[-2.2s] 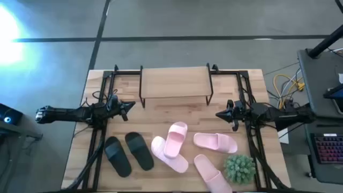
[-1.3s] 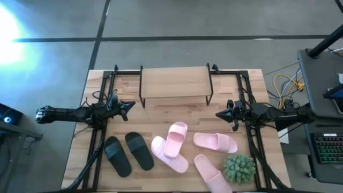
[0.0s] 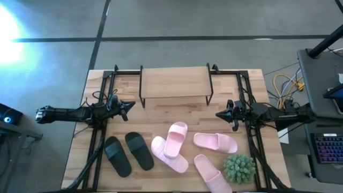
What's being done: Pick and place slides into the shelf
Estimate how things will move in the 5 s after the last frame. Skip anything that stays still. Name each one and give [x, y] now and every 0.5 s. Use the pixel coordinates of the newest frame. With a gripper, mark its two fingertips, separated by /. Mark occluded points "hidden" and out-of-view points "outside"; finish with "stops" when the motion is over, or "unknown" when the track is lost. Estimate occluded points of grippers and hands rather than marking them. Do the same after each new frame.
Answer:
robot's right gripper: [216, 115]/[216, 115] [216, 112]/[216, 112] [219, 100]/[219, 100] [221, 102]/[221, 102] [210, 108]/[209, 108] [212, 114]/[212, 114] [214, 132]/[214, 132] [220, 148]/[220, 148] [218, 143]/[221, 143] [218, 143]/[225, 143] [222, 142]/[228, 141]

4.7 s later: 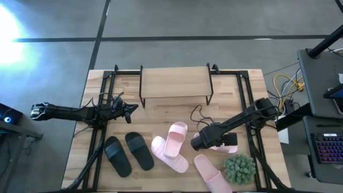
pink slide sandal: [215, 142] [219, 142] [201, 136] [183, 106] [174, 83] [176, 77] [175, 80] stops
robot's right gripper: [219, 143]/[226, 142] [225, 141]/[228, 141] [208, 132]/[208, 132] [188, 93]/[188, 93] [176, 68]/[176, 68] [178, 68]/[178, 68] [175, 71]/[175, 71] [174, 77]/[177, 71] [184, 88]/[188, 83] [200, 132]/[205, 127] [208, 166]/[211, 160]

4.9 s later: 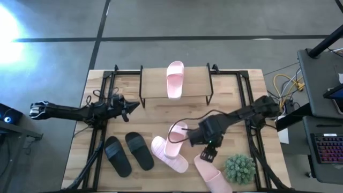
pink slide sandal: [213, 176] [213, 176] [213, 176] [213, 176] [213, 176] [213, 176] [213, 176] [200, 165] [187, 159] [183, 112] [195, 80]
robot's left gripper: [141, 104]/[141, 104] [143, 109]/[143, 109] stops
robot's right gripper: [213, 156]/[216, 150] [210, 182]/[212, 176] [216, 181]/[216, 175] [216, 186]/[214, 180] [210, 183]/[208, 177] [216, 185]/[214, 179] [215, 183]/[215, 182] [197, 171]/[197, 171] [188, 167]/[188, 167] [183, 108]/[183, 108] [197, 75]/[197, 75]

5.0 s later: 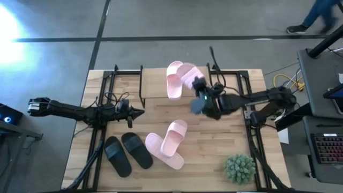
pink slide sandal: [175, 80] [175, 80] [175, 80] [175, 81] [173, 82] [173, 83] [173, 83] [173, 83] [173, 83] [171, 85] [169, 87]
pink slide sandal: [195, 80] [196, 71] [195, 71] [194, 73] [193, 74] [194, 75] [195, 76] [195, 76] [194, 76] [189, 80] [184, 83]
robot's left gripper: [144, 111]/[144, 111] [144, 112]/[144, 112] [144, 112]/[144, 112] [144, 112]/[144, 112] [144, 114]/[144, 114] [144, 114]/[144, 114] [144, 114]/[144, 114] [144, 109]/[144, 109] [143, 104]/[143, 104] stops
robot's right gripper: [197, 75]/[197, 75] [200, 62]/[200, 62] [196, 65]/[196, 65] [196, 65]/[196, 65] [193, 68]/[194, 69] [191, 67]/[192, 71] [193, 68]/[197, 68] [201, 63]/[201, 63] [203, 67]/[204, 67] [195, 76]/[195, 76] [201, 73]/[202, 73]

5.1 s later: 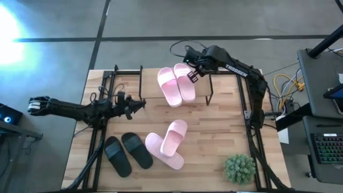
robot's left gripper: [145, 102]/[145, 102] [150, 92]/[150, 92] [160, 88]/[160, 88] [157, 84]/[157, 84] [159, 76]/[159, 76] [156, 75]/[156, 75] [157, 80]/[157, 80] [156, 78]/[156, 78] [153, 87]/[153, 87] [159, 93]/[159, 93] [159, 93]/[159, 93]
robot's right gripper: [203, 71]/[203, 71] [204, 70]/[205, 70] [206, 75]/[207, 74] [203, 77]/[204, 77] [197, 83]/[197, 83] [193, 83]/[193, 83] [194, 84]/[194, 84] [194, 86]/[194, 86] [197, 93]/[197, 93] [186, 108]/[187, 108] [184, 103]/[184, 103]

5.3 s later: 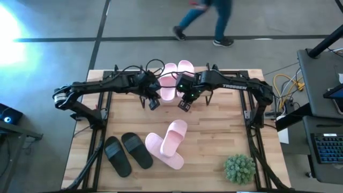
robot's left gripper: [160, 97]/[160, 97] [167, 104]/[167, 104] [169, 99]/[169, 99] [162, 103]/[162, 103] [145, 100]/[145, 100] [142, 100]/[142, 100] [153, 107]/[153, 107] [146, 93]/[146, 93] [139, 97]/[139, 97] [135, 99]/[135, 99] [134, 98]/[134, 98]
robot's right gripper: [185, 101]/[185, 101] [190, 102]/[190, 102] [191, 101]/[191, 101] [201, 105]/[201, 105] [196, 115]/[196, 114] [194, 109]/[194, 109] [195, 107]/[195, 107] [199, 103]/[199, 103] stops

